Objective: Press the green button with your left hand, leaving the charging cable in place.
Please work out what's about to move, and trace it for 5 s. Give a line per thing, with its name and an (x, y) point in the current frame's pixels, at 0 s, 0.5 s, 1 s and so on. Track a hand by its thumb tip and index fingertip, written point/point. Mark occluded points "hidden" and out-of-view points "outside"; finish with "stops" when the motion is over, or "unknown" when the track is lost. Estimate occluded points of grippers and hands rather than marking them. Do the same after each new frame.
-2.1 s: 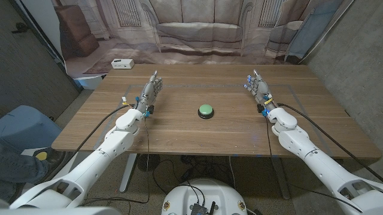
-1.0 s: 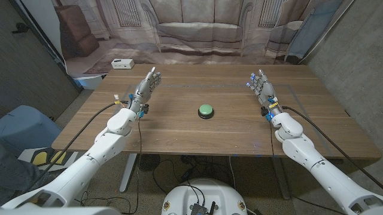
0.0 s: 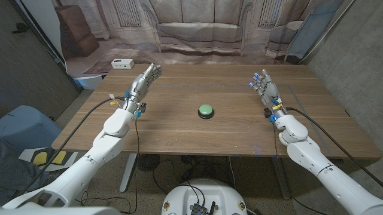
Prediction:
left robot hand: (153, 64)/(160, 66) (158, 66)/(164, 66) (166, 71)/(170, 67) (174, 77)/(176, 70) (181, 81)/(180, 71) (187, 86)/(184, 72) (192, 89)/(187, 73) (197, 94)/(191, 75) (200, 97)/(195, 79) (203, 100)/(199, 83) (206, 105)/(202, 88)
right robot hand: (263, 69)/(256, 74) (265, 70)/(258, 74) (267, 70)/(260, 74) (268, 70)/(260, 74) (268, 70)/(261, 74) (269, 70)/(261, 74) (269, 71)/(262, 74) (271, 72)/(263, 76) stops

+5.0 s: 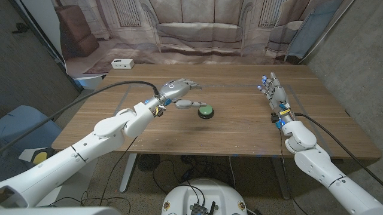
left robot hand: (206, 105)/(202, 88) (208, 108)/(203, 91) (209, 110)/(205, 95) (211, 113)/(206, 98) (212, 115)/(207, 101) (212, 117)/(207, 103) (212, 118)/(207, 105) (212, 120)/(208, 107) (213, 121)/(209, 108) stops

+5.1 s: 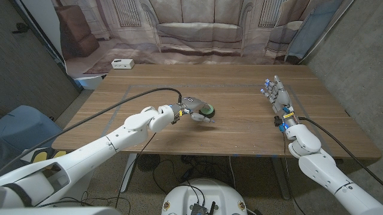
left robot hand: (214, 122)/(210, 109) (215, 122)/(210, 109) (215, 122)/(210, 109) (214, 122)/(209, 109) (215, 117)/(210, 104) (215, 111)/(210, 98) (212, 103)/(206, 91) (207, 95)/(200, 85) (199, 88)/(193, 81) (190, 82)/(185, 78) (181, 78)/(177, 76)

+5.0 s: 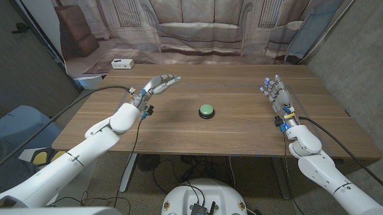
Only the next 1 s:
left robot hand: (181, 78)/(177, 76) (173, 74)/(171, 76) (164, 71)/(169, 75)

